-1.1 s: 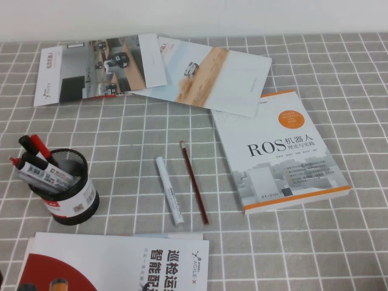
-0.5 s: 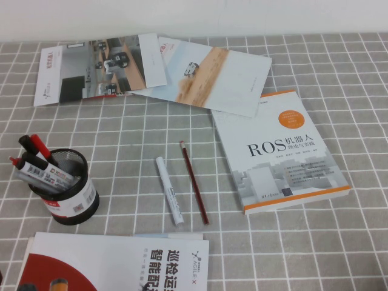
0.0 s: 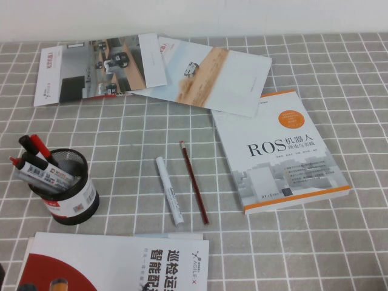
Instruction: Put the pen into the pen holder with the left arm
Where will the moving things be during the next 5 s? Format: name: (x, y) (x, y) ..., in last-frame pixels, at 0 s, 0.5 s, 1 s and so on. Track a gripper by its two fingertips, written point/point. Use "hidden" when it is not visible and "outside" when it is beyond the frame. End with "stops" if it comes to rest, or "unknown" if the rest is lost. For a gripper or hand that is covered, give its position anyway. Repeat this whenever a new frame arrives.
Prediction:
white marker pen: (170, 190) (170, 190) (170, 190) (170, 190) (170, 190) (170, 190) (170, 190) (170, 190) (170, 191) (167, 187) (149, 163)
robot's left gripper: outside outside outside (45, 215)/(45, 215) (103, 185)/(103, 185) (180, 186)/(180, 186) (160, 185)/(180, 192) (162, 194)/(185, 196) (160, 195)/(182, 197) (169, 195)/(175, 196) (152, 154)/(159, 156)

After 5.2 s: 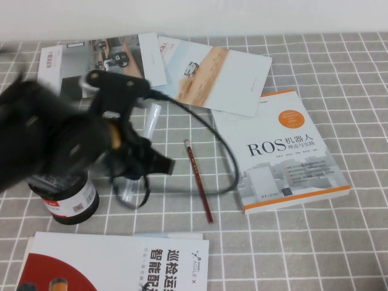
white marker pen: (141, 153) (91, 134) (70, 114) (47, 120) (57, 132) (63, 154) stops
robot's left gripper: (137, 159)/(144, 161) (86, 147)/(94, 148) (68, 125)/(76, 127) (46, 129)/(54, 130) (57, 139)/(64, 140) (50, 144)/(73, 146) (17, 145)/(19, 145) outside outside outside outside

